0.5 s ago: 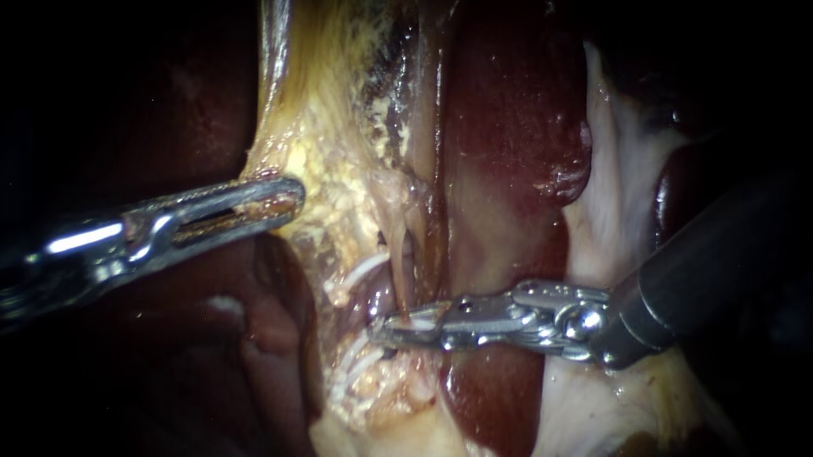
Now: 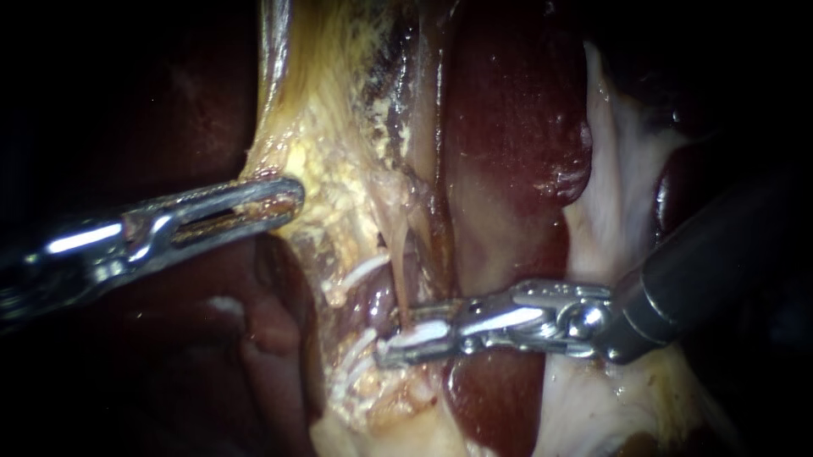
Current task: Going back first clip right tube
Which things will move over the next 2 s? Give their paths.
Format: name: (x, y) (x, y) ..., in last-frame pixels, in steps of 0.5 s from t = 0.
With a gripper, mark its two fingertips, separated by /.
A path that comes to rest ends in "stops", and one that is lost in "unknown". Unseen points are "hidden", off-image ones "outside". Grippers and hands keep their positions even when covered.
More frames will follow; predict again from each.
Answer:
yellowish gallbladder tissue: (343, 137) (342, 137) (342, 137) (342, 137) (362, 136)
left gripper: (302, 192)/(299, 204) (301, 192)/(297, 204) (300, 192)/(296, 204) (300, 192)/(296, 204) (340, 189)/(337, 203)
right gripper: (384, 321)/(379, 358) (424, 289)/(420, 346) (465, 258)/(462, 334) (485, 232)/(486, 316) (490, 226)/(490, 312)

